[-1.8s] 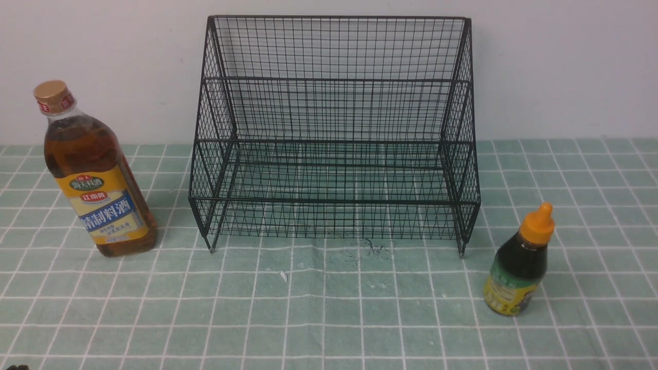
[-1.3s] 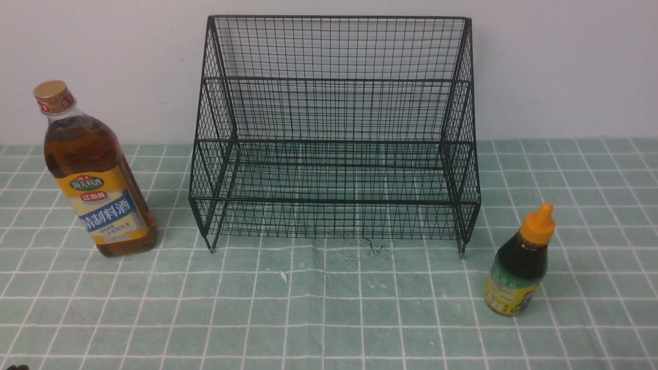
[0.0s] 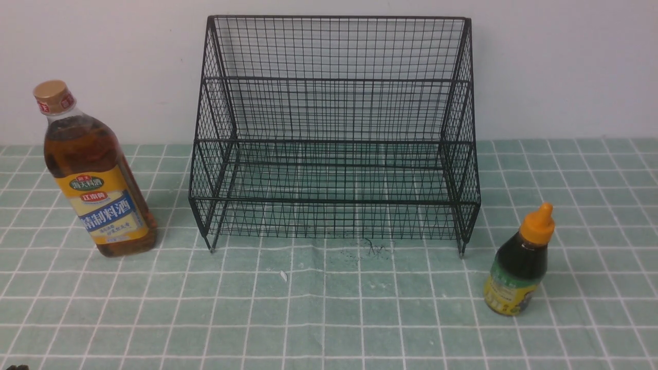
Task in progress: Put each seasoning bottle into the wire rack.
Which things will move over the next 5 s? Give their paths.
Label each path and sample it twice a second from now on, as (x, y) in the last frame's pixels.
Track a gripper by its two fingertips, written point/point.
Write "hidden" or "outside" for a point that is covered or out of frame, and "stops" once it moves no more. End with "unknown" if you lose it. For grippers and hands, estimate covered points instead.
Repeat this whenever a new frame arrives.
small dark sauce bottle with orange cap: (518, 265) (518, 265) (519, 265) (506, 203) (484, 164) (464, 166) (449, 171) (437, 177) stops
robot's right gripper: outside (580, 198)/(599, 197) (518, 232)/(562, 225) (535, 196)/(561, 190) (482, 81)/(506, 79) (467, 129)/(489, 124) (433, 166)/(457, 153) (479, 51)/(505, 42) outside outside outside

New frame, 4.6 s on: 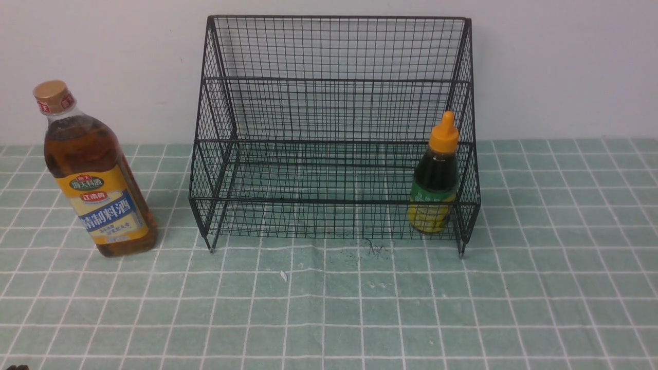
large amber cooking wine bottle: (96, 176) (96, 176) (96, 176) (96, 176) (96, 176) (96, 176) (96, 176) (96, 176) (95, 176) (89, 153) (90, 50)
robot's left gripper: outside outside outside outside outside outside outside outside/(57, 40) (39, 95)/(95, 91) (47, 91)/(75, 88) outside

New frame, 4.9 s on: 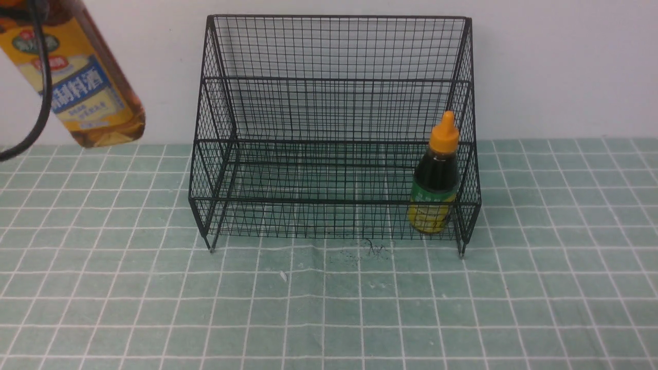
large amber cooking wine bottle: (66, 55) (187, 26) (214, 35) (228, 53) (233, 73) (238, 89) (244, 105) (246, 111) stops
robot's left gripper: outside outside outside outside outside (241, 32)/(266, 36) (231, 17)/(267, 23) outside outside outside outside

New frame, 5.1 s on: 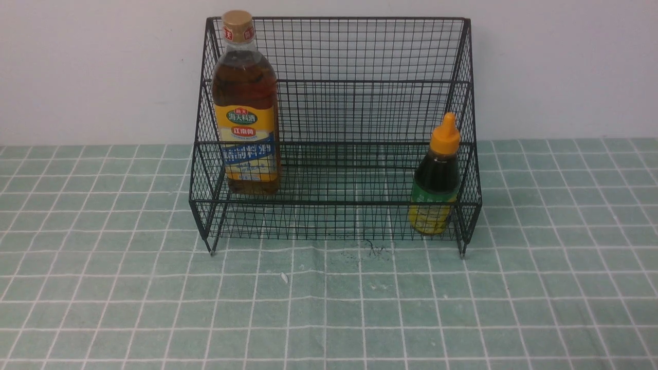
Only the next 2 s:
robot's left gripper: outside (25, 358)/(25, 358) outside stops

